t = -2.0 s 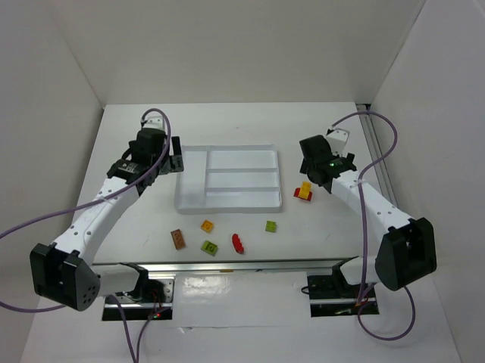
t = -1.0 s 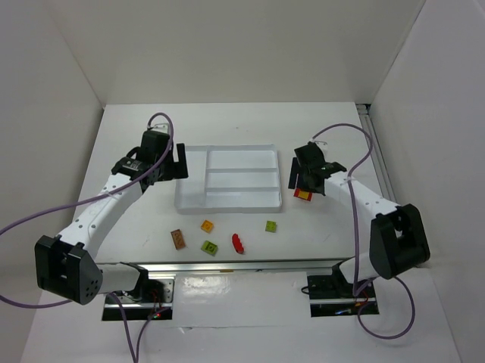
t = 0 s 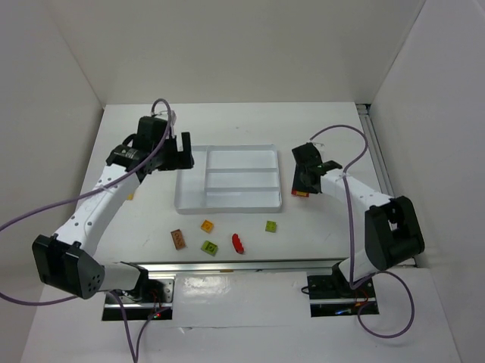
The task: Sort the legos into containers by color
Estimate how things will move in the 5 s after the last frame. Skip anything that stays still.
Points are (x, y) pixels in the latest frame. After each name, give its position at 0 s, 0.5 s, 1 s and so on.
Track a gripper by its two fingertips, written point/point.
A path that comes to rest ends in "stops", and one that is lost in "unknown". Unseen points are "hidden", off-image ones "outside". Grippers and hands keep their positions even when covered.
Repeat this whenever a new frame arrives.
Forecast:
red rectangular brick: (300, 192) (266, 158) (250, 149) (247, 155) (248, 155) (247, 154) (244, 152) (243, 149) (234, 150) (213, 153) (198, 163)
yellow rounded brick: (302, 189) (276, 154) (262, 145) (258, 151) (259, 150) (259, 148) (256, 149) (255, 147) (257, 148) (266, 150) (271, 155)
robot's left gripper: (168, 163)/(193, 162) (228, 158)/(246, 167) (221, 146)/(237, 167) (230, 145)/(241, 172) (238, 146)/(244, 175) (245, 143)/(253, 172) (246, 139)/(254, 160) (247, 144)/(251, 157) (237, 142)/(242, 154) (212, 124)/(220, 130) (195, 165)/(204, 165)
robot's right gripper: (298, 188)/(307, 189) (274, 157)/(282, 157) (264, 148)/(267, 149) (262, 150)/(262, 152) (263, 152)/(263, 154) (263, 150)/(262, 152) (260, 150)/(259, 153) (259, 149)/(258, 152) (262, 144)/(262, 147) (266, 136)/(272, 139) (272, 156)/(280, 158)

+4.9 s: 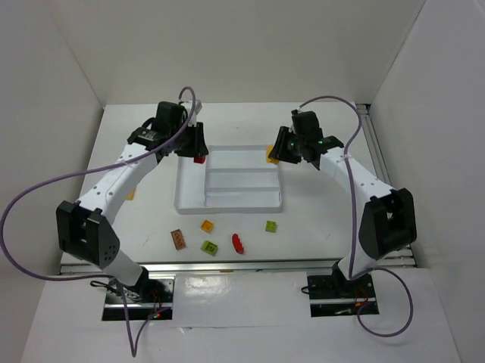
red rectangular brick: (199, 158) (196, 175) stops
yellow rounded brick: (272, 154) (268, 157) (260, 157) stops
yellow sloped brick: (129, 191) hidden hidden (129, 191) (129, 191) (129, 190) (140, 183) (202, 144) (236, 159) (237, 162) (237, 163)
robot's left gripper: (198, 151)/(206, 152) (192, 175)/(200, 174) (186, 172)/(201, 171) (163, 162)/(187, 157) (115, 193)/(136, 181) (119, 199)/(139, 188) (129, 193)/(136, 189) (192, 151)/(200, 150) (231, 165)/(239, 165) (226, 164)/(247, 163) (206, 151)/(231, 151)
robot's right gripper: (271, 155)/(279, 157) (266, 158)/(274, 159) (257, 157)/(265, 158) (247, 150)/(268, 152) (253, 136)/(275, 139) (250, 139)/(271, 141) (247, 141)/(268, 143) (261, 153)/(282, 156) (285, 163)/(308, 169) (285, 173)/(307, 179) (267, 220)/(289, 221)

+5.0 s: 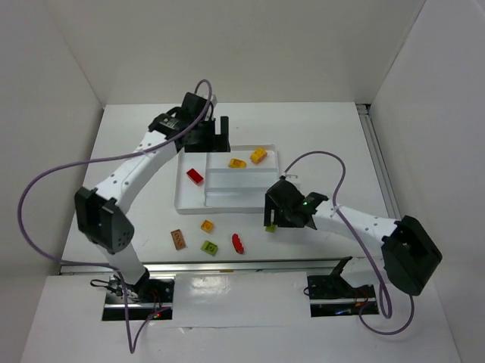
small green brick: (271, 226) (271, 226) hidden hidden (259, 177) stops
larger green brick: (209, 247) (209, 247) (209, 247) (209, 247) (209, 247) (209, 247) (209, 247) (209, 247) (213, 247) (229, 211) (235, 176)
robot's left gripper: (204, 150)/(228, 150) (181, 158)/(206, 156) (177, 186)/(203, 186) (192, 228)/(218, 232) (197, 240)/(222, 245) (199, 245)/(222, 249) (199, 248)/(223, 244) (200, 257)/(220, 244) (208, 252)/(220, 243) (225, 229)/(233, 224) (231, 169)/(238, 166)
robot's right gripper: (267, 221)/(288, 223) (266, 226)/(275, 226) (258, 188)/(268, 188) (258, 175)/(267, 175) (256, 168)/(273, 168) (276, 168)/(294, 170) (276, 170)/(295, 172) (278, 169)/(298, 171) (281, 176)/(301, 177) (283, 176)/(303, 177) (293, 176)/(314, 178)

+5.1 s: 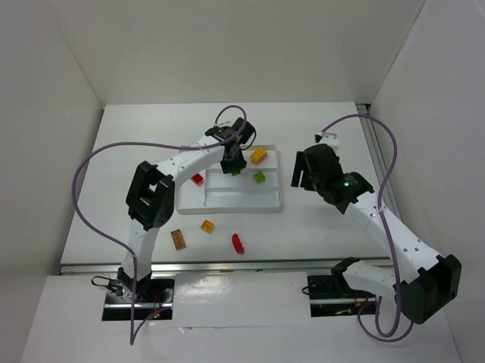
red sloped brick: (238, 244) (238, 244) (238, 244) (238, 244) (237, 239) (231, 219) (202, 190) (190, 191) stops
robot's left gripper: (231, 172)/(238, 169) (225, 179)/(247, 172) (212, 171)/(235, 164) (162, 161)/(185, 147) (164, 166)/(187, 153) (162, 165)/(184, 153) (152, 161)/(174, 147) (131, 195)/(152, 178) (135, 207)/(156, 191) stops
robot's right gripper: (296, 176)/(318, 179) (297, 178)/(320, 181) (258, 218)/(277, 212) (234, 236)/(253, 226) (230, 242)/(243, 234) (230, 225)/(235, 222) (194, 179)/(200, 176) (187, 182)/(202, 176) (197, 223)/(212, 210) (204, 234)/(217, 221) (208, 227)/(214, 221)

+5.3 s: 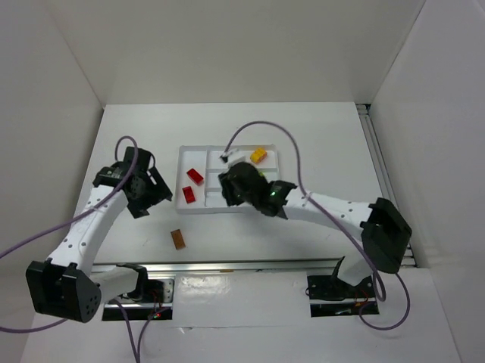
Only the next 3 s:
brown flat brick: (178, 239) (178, 239) (178, 239) (186, 235) (210, 221) (235, 207) (248, 200)
robot's left gripper: (149, 213)/(170, 200) (170, 244)/(192, 234) (172, 245)/(193, 235) (181, 238)/(185, 237) (224, 196)/(231, 196) (243, 201)/(250, 202) (233, 198)/(257, 200)
robot's right gripper: (224, 194)/(233, 189) (247, 155)/(256, 154) (233, 150)/(251, 148) (249, 148)/(268, 147) (294, 153)/(314, 157) (306, 166)/(326, 171) (305, 165)/(327, 172)

